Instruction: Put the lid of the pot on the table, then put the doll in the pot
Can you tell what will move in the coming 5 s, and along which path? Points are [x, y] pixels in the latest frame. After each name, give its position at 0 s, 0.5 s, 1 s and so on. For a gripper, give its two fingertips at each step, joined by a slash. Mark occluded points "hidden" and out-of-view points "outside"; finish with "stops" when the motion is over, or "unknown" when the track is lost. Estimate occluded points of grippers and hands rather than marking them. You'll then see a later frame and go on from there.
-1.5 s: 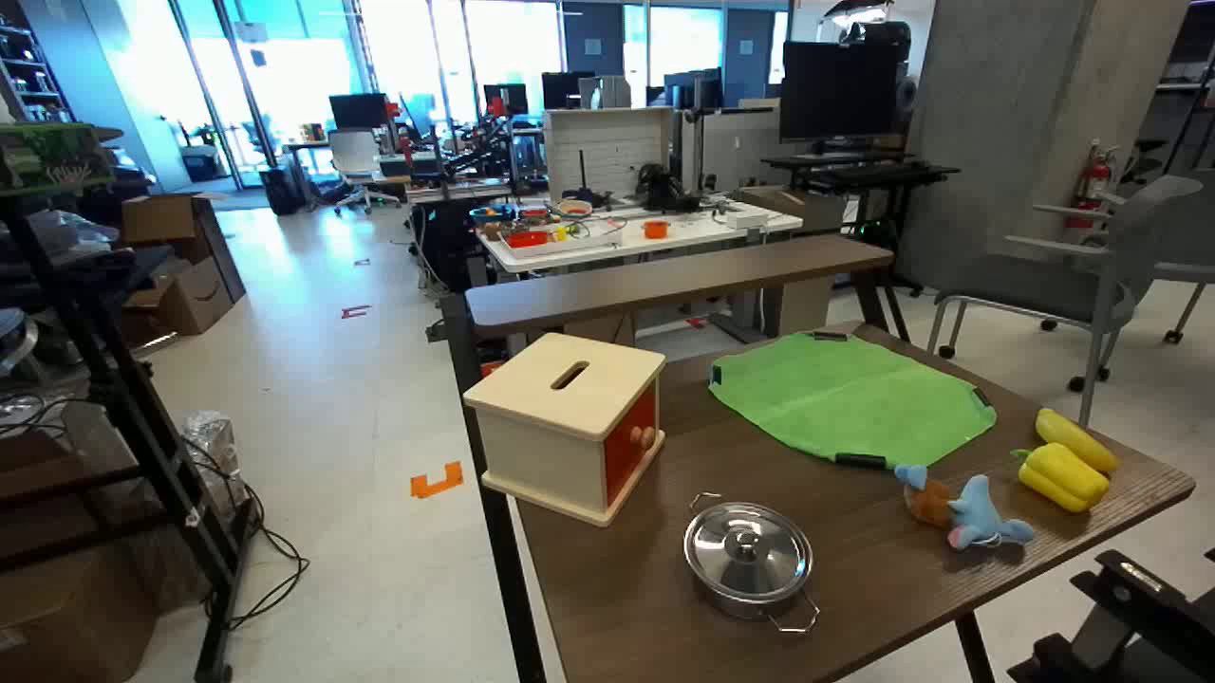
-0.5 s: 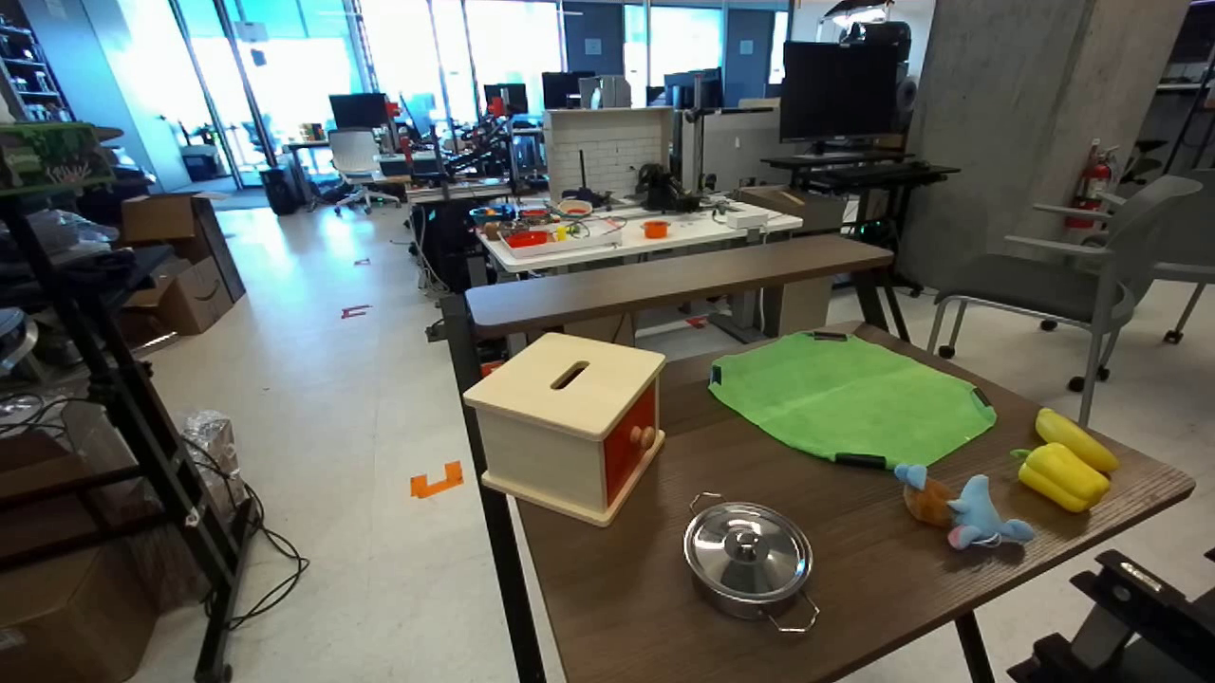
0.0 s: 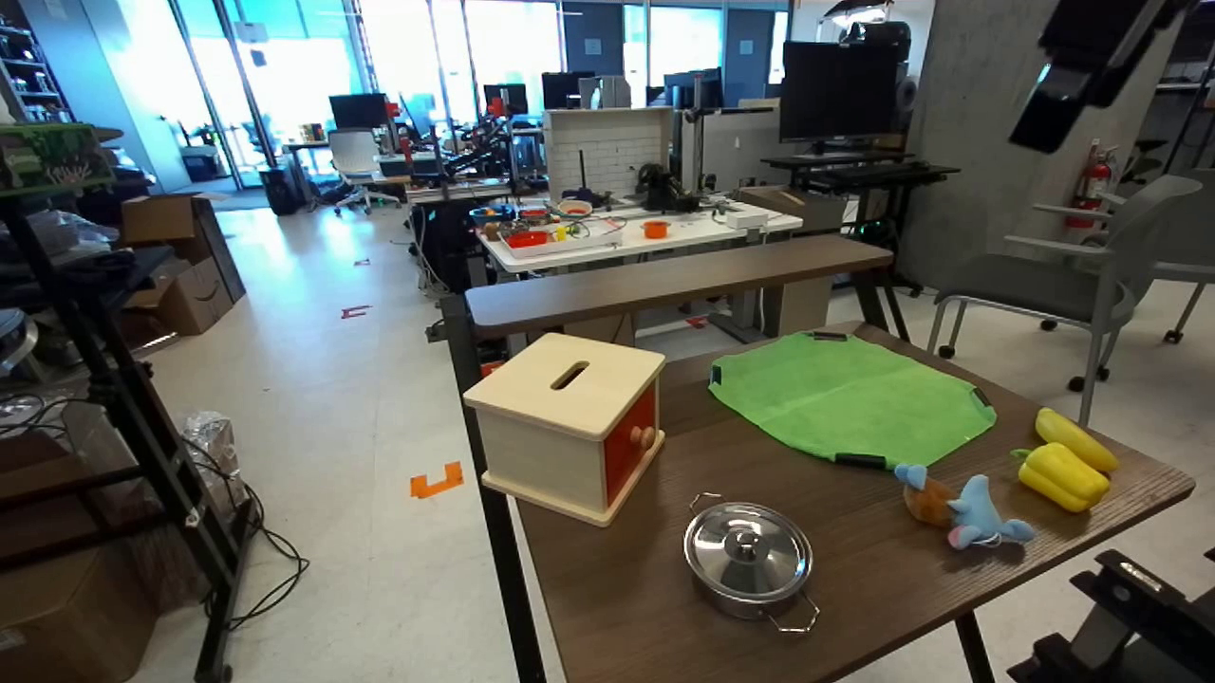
gripper: [1087, 104]/[1034, 143] [906, 227]/[892, 274] [790, 343]/[803, 400] [856, 390]/[881, 438] [855, 409]/[873, 473] [829, 419]/[847, 492] [805, 450]/[836, 528] [785, 470]/[818, 548] [750, 490]/[782, 569] [738, 512]/[764, 573] [732, 525]/[743, 549]

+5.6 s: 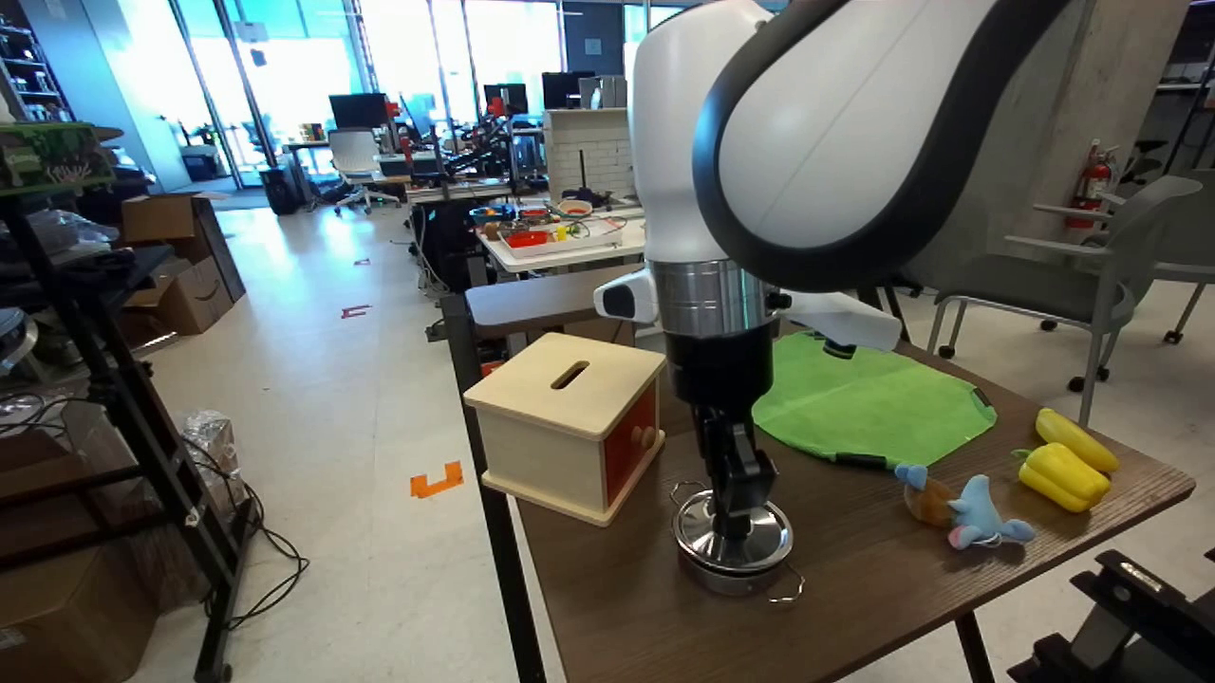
steel pot lid: [733, 529] [750, 476] [796, 411] [801, 416] [778, 449] [769, 466] stops
gripper: [728, 517]/[734, 532] [742, 462]/[748, 475] [800, 397]/[805, 406] [798, 408]/[803, 417] [773, 448]/[777, 458] [766, 455]/[771, 468] [761, 436]/[775, 474] [782, 441]/[812, 489] [829, 442]/[865, 498] [890, 431]/[893, 492] [945, 443]/[939, 500]

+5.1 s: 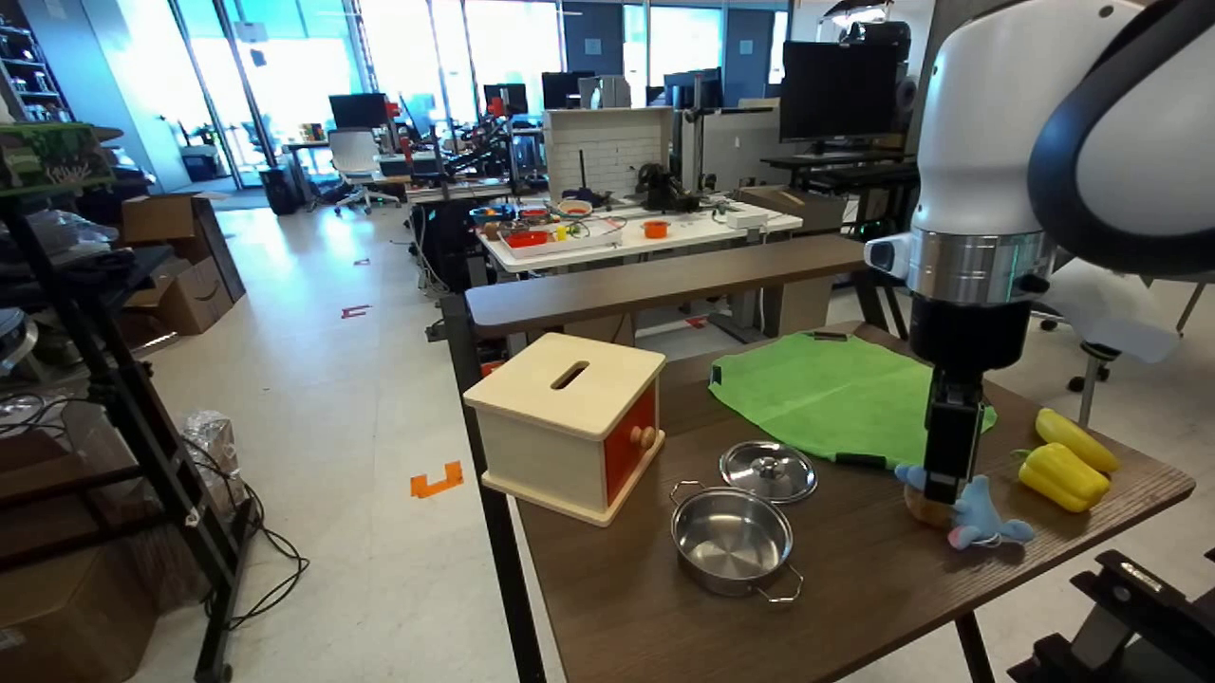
blue and brown plush doll: [963, 510] [963, 510] [963, 510] [964, 510] [961, 506] [939, 476] [917, 446] [852, 417] [798, 437] [774, 459] [741, 479]
gripper: [947, 442]/[939, 498] [934, 437]/[924, 487] [901, 455]/[898, 501] [894, 480]/[894, 499] [895, 488]/[895, 490] [892, 485]/[892, 486] [861, 414]/[862, 416] [792, 382]/[792, 384] [742, 416]/[742, 418] [720, 440]/[721, 442] [679, 464]/[679, 465]

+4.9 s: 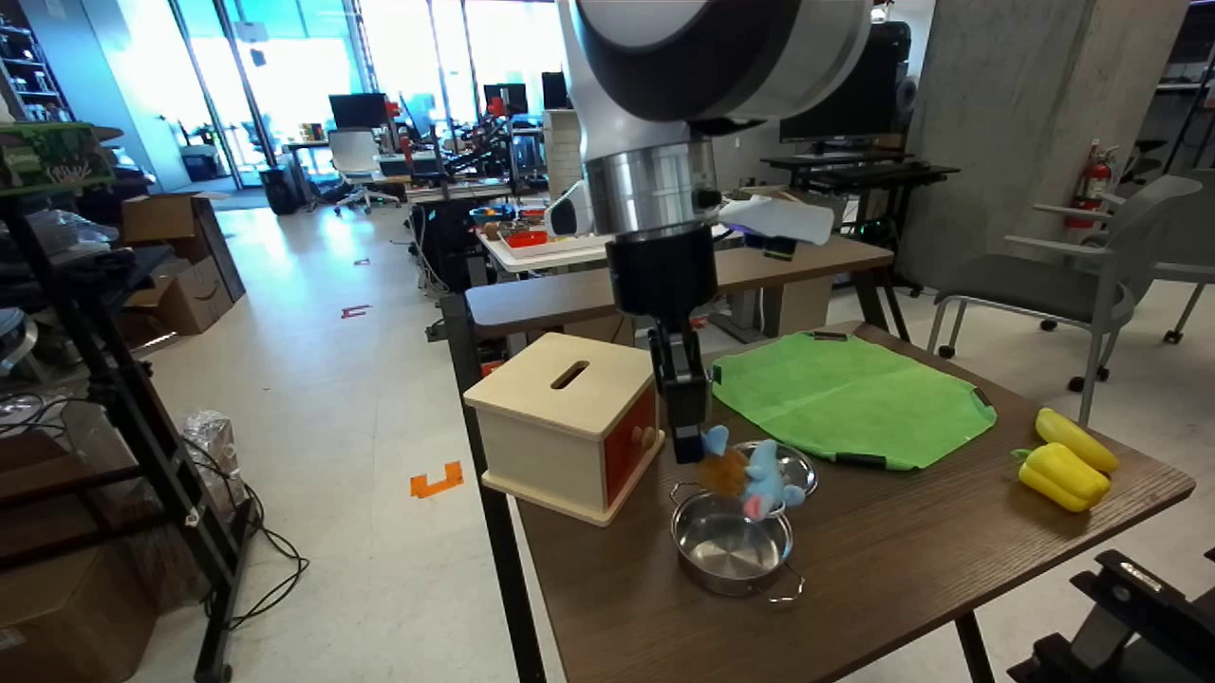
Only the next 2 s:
blue and brown plush doll: [746, 474] [727, 494] [723, 529] stops
gripper: [689, 459]/[690, 460] [672, 476]/[673, 477] [668, 477]/[670, 490] [664, 454]/[672, 497] [651, 396]/[653, 455]

